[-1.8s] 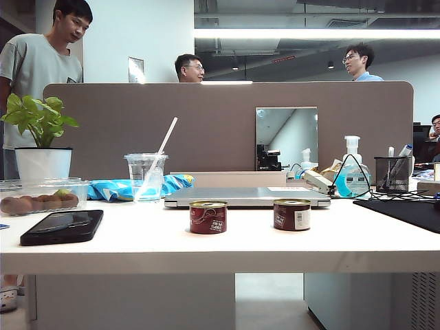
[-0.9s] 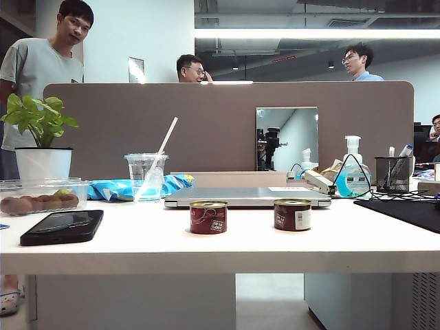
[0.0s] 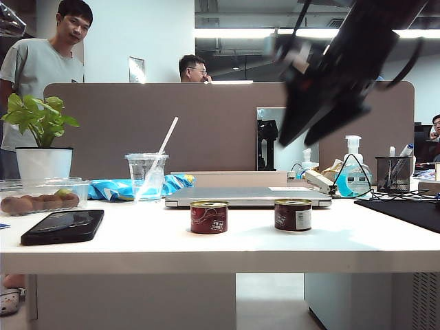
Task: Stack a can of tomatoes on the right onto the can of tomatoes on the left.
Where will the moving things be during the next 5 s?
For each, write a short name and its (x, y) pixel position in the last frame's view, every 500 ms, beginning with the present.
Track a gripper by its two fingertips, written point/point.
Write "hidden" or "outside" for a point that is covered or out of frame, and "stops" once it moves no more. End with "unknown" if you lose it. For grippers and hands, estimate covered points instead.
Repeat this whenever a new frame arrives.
dark red tomato can with barcode: (292, 214) (292, 214) (292, 214) (292, 214) (298, 214) (300, 213) (300, 212) (300, 212) (300, 212) (298, 212) (294, 202)
robot's right gripper: (284, 144)/(308, 143) (264, 186)/(299, 178) (265, 204)/(297, 196) (277, 204)/(300, 198) (271, 207)/(303, 199) (274, 207)/(309, 197) (273, 187)/(309, 178) (285, 195)/(321, 187) (276, 206)/(311, 201) (280, 217)/(308, 213) (282, 212)/(303, 210)

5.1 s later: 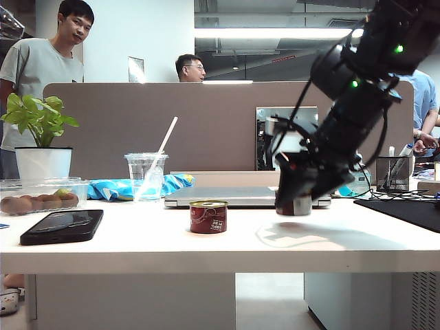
dark red tomato can with barcode: (294, 200) (228, 164) (211, 183) (210, 188) (208, 191) stops
robot's left gripper: (23, 35)/(23, 35) (23, 35)/(23, 35) (23, 35)/(23, 35) (23, 35)/(23, 35) (23, 35)/(23, 35) (25, 30)/(25, 30) (24, 5)/(24, 5) outside outside outside outside
robot's right gripper: (280, 206)/(300, 204) (217, 157)/(238, 157) (196, 187)/(217, 185) (195, 189)/(217, 186) (189, 192)/(217, 188) (178, 133)/(216, 132) outside outside outside outside outside

